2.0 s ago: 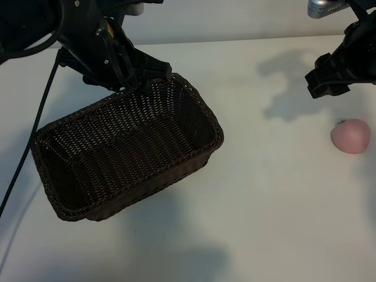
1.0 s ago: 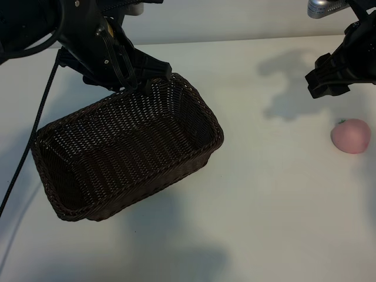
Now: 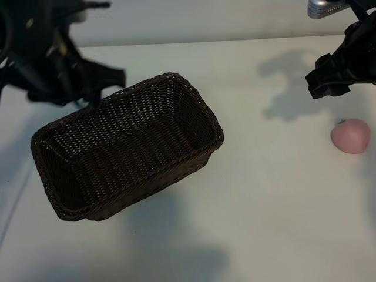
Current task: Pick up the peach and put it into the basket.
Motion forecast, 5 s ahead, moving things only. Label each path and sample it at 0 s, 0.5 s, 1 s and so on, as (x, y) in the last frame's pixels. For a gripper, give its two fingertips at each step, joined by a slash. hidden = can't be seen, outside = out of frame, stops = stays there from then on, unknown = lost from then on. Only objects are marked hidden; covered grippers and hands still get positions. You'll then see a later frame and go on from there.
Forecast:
robot's left gripper: (68, 99)/(98, 100) (26, 145)/(59, 139) (31, 166)/(62, 157) (32, 166)/(62, 156) (26, 180)/(55, 169) (32, 178)/(59, 165) (44, 181)/(69, 168) (54, 185)/(78, 173) (56, 186)/(80, 174) (57, 188)/(81, 176) (59, 189)/(82, 177)

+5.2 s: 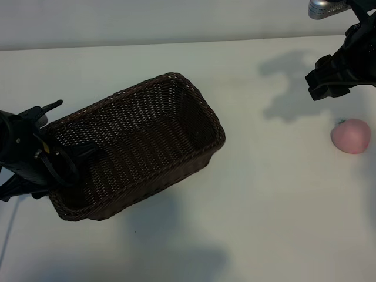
dark brown wicker basket: (129, 147) (141, 147) (154, 147) (172, 139) (168, 104) (178, 95) (191, 90) (201, 95) (210, 102) (216, 107) (217, 107)
robot's left gripper: (61, 188)/(81, 178) (63, 187)/(80, 178) (83, 176)/(98, 167) (103, 163)/(113, 155) (92, 139)/(101, 132) (101, 114)/(110, 108) (115, 93)/(125, 90) (143, 97)/(153, 94) (149, 109)/(158, 106) (151, 115)/(159, 112) (144, 116)/(166, 108)

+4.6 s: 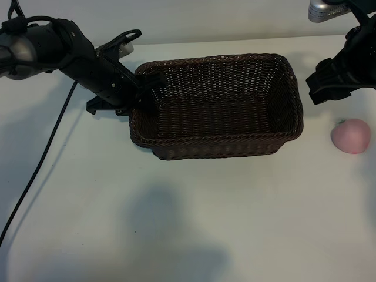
robot's left gripper: (151, 115)/(159, 112) (140, 114)/(165, 105) (110, 90)/(140, 85) (71, 59)/(104, 59) outside/(6, 39) outside outside outside outside stops
robot's right gripper: (315, 99)/(344, 89) (315, 99)/(344, 89) (315, 99)/(344, 89) (315, 99)/(344, 89) (315, 100)/(344, 89) (315, 100)/(344, 90) (315, 102)/(344, 91) (315, 102)/(344, 91) (315, 102)/(344, 91) (315, 101)/(343, 91) (328, 87)/(360, 78)

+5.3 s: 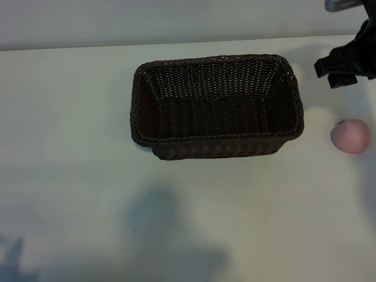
pink peach: (351, 136) (351, 136) (352, 136) (360, 134) (373, 103) (372, 81) (312, 89) (261, 103) (243, 106) (239, 110) (235, 115)
robot's right gripper: (333, 84)/(365, 77) (343, 107)/(373, 104) (335, 131)/(363, 127) (361, 133)/(364, 132) outside outside (304, 71)/(307, 71) (258, 96)/(261, 95) (235, 98)/(237, 97) (226, 110)/(247, 102) (227, 96)/(252, 86)

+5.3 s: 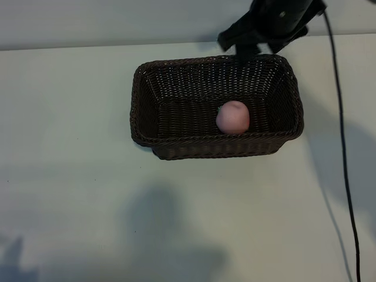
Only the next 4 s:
robot's right gripper: (244, 60)/(271, 50) (350, 26)/outside outside outside outside outside outside outside outside

